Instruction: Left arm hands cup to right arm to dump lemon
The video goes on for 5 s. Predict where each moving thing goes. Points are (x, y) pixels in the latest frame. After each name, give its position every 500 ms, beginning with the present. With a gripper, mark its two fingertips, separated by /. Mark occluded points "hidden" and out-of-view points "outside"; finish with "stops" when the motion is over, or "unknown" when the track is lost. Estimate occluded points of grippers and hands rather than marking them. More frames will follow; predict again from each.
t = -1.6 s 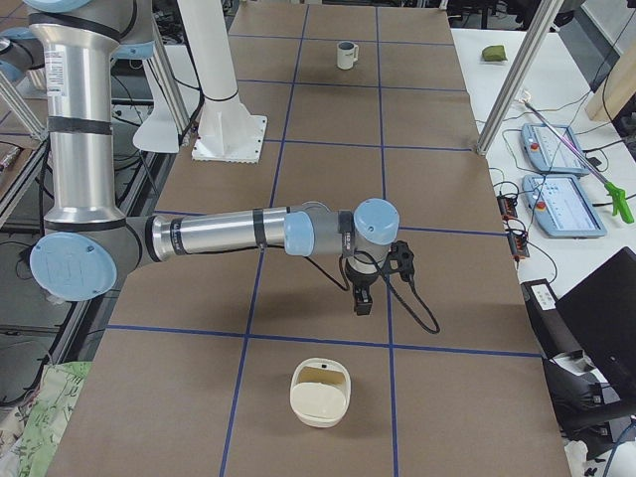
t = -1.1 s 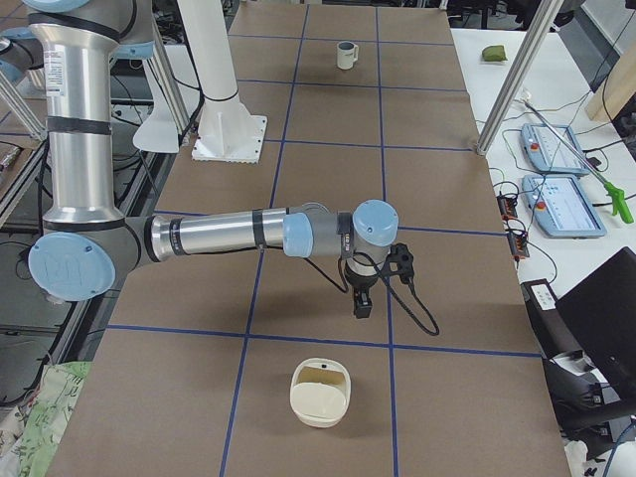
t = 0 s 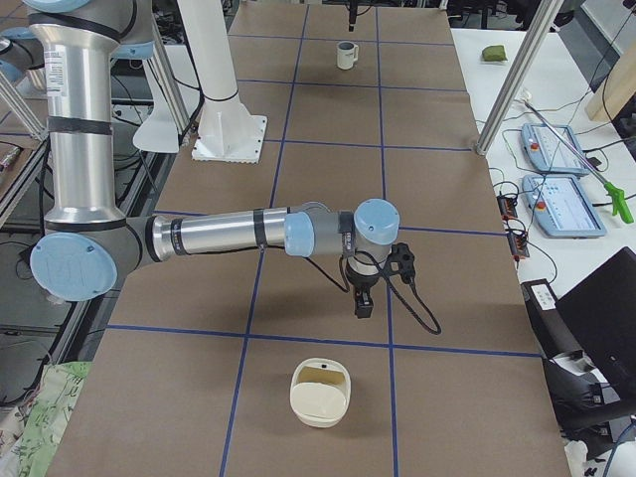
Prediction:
white mug: (347, 55) (347, 55) (347, 56) (347, 57) (349, 59) (357, 70) (365, 81) (370, 91) (374, 100) (374, 108) (365, 113)
robot's left gripper: (346, 31)/(346, 39) (337, 41)/(337, 48) (341, 45)/(341, 53) (340, 52)/(340, 58) (343, 58)/(343, 58) (355, 63)/(355, 63) (358, 78)/(358, 79) (366, 90)/(367, 91) (372, 98)/(372, 99) (366, 103)/(367, 104) (356, 110)/(357, 110)
robot's right gripper: (354, 280)/(359, 312) (353, 281)/(358, 313) (352, 284)/(357, 316) (353, 287)/(359, 319) (354, 282)/(361, 313) (362, 251)/(371, 280) (373, 190)/(380, 215) (358, 141)/(366, 160) (339, 116)/(347, 132) (343, 112)/(350, 127) (346, 110)/(353, 124)

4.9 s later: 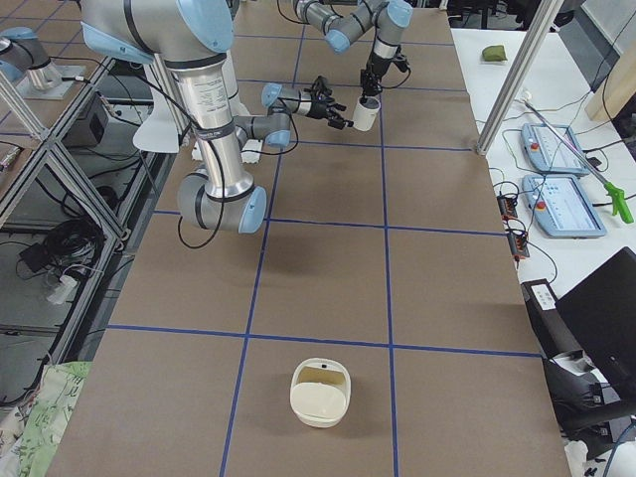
white mug: (366, 113) (361, 113) (357, 113) (354, 113) (352, 112) (351, 114) (351, 115) (357, 150) (365, 200) (363, 248) (351, 295)
yellow-green lemon: hidden hidden hidden hidden hidden hidden hidden hidden (366, 227) (359, 250) (346, 296)
robot's left gripper: (358, 109)/(358, 109) (351, 111)/(351, 112) (348, 110)/(349, 110) (346, 107)/(346, 108) (343, 108)/(344, 108) (343, 108)/(343, 109) (347, 87)/(355, 97) (355, 75)/(365, 86) (358, 77)/(367, 88) stops
robot's right gripper: (346, 110)/(352, 125) (347, 110)/(353, 125) (347, 111)/(353, 125) (347, 111)/(353, 125) (347, 111)/(353, 125) (347, 112)/(354, 125) (347, 113)/(353, 126) (358, 137)/(363, 155) (369, 193)/(373, 217) (364, 244)/(365, 273) (354, 279)/(349, 307)

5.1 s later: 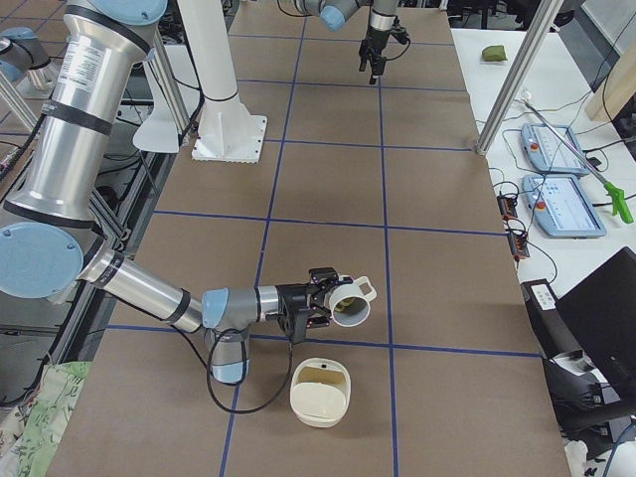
white mug: (350, 301) (347, 311) (345, 321) (343, 331) (337, 337) (332, 343) (326, 350) (347, 319) (373, 286) (405, 252) (401, 203)
yellow-green lemon: (345, 302) hidden hidden hidden hidden hidden hidden hidden (325, 383) stops
robot's left gripper: (358, 80)/(367, 91) (358, 79)/(367, 91) (358, 79)/(368, 90) (359, 78)/(368, 90) (359, 78)/(369, 89) (364, 75)/(373, 86) (367, 67)/(377, 77) (370, 64)/(380, 74) (374, 61)/(382, 72) stops
robot's right gripper: (353, 282)/(348, 309) (352, 298)/(344, 323) (353, 306)/(343, 327) (354, 316)/(342, 332) (352, 332)/(340, 336) (343, 343)/(332, 335) (337, 351)/(327, 334) (351, 326)/(338, 311) (389, 277)/(372, 283) (416, 238)/(405, 261) (403, 195)/(401, 219)

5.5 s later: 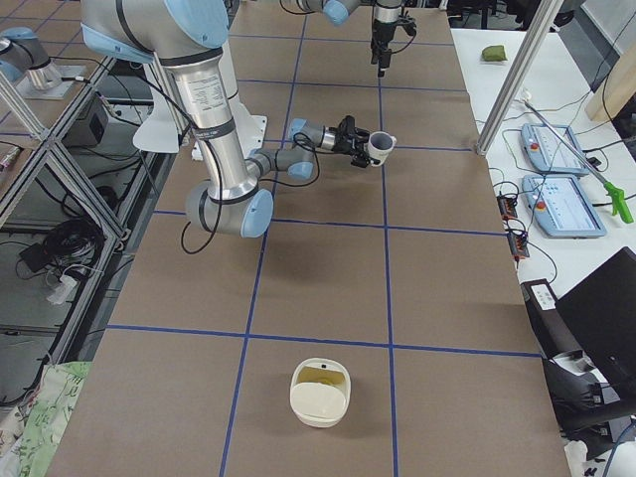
white mug: (380, 148) (371, 136) (362, 123) (357, 117) (356, 115) (358, 112) (363, 105) (365, 94) (361, 76) (358, 59) (352, 52)
robot's left gripper: (370, 72)/(376, 84) (357, 86)/(363, 97) (348, 95)/(353, 106) (346, 101)/(350, 109) (346, 103)/(350, 110) (348, 107)/(348, 108) (349, 105)/(350, 105) (366, 82)/(366, 82) (360, 65)/(360, 65) (354, 52)/(354, 52) (347, 47)/(347, 47)
robot's right gripper: (380, 145)/(380, 162) (363, 121)/(363, 134) (358, 117)/(358, 130) (357, 115)/(357, 128) (356, 114)/(357, 126) (356, 112)/(356, 125) (348, 116)/(349, 130) (348, 126)/(350, 140) (366, 140)/(370, 157) (384, 175)/(392, 195) (383, 215)/(391, 241)

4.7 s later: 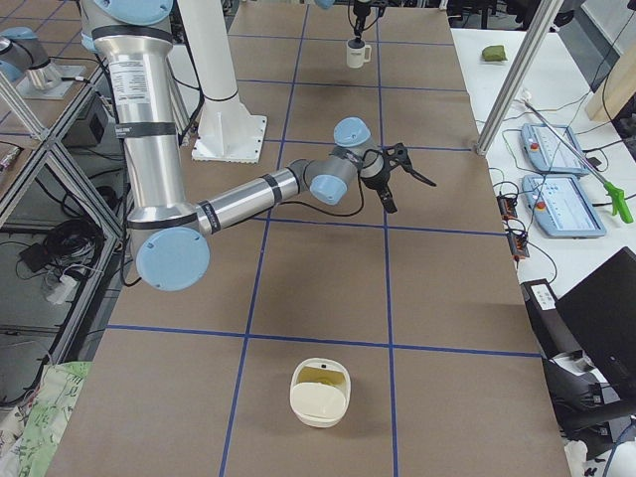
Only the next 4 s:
white mug: (357, 54) (349, 52) (343, 50) stops
robot's left gripper: (353, 50)/(353, 51) (344, 46)/(344, 47) (340, 47)/(339, 47) (346, 35)/(343, 42) (356, 9)/(354, 17) (358, 4)/(356, 11) stops
robot's right gripper: (385, 189)/(394, 211) (379, 223)/(386, 250) (369, 238)/(375, 265) (364, 247)/(370, 276) (363, 265)/(369, 296) (361, 279)/(362, 312) (362, 277)/(362, 310) stops

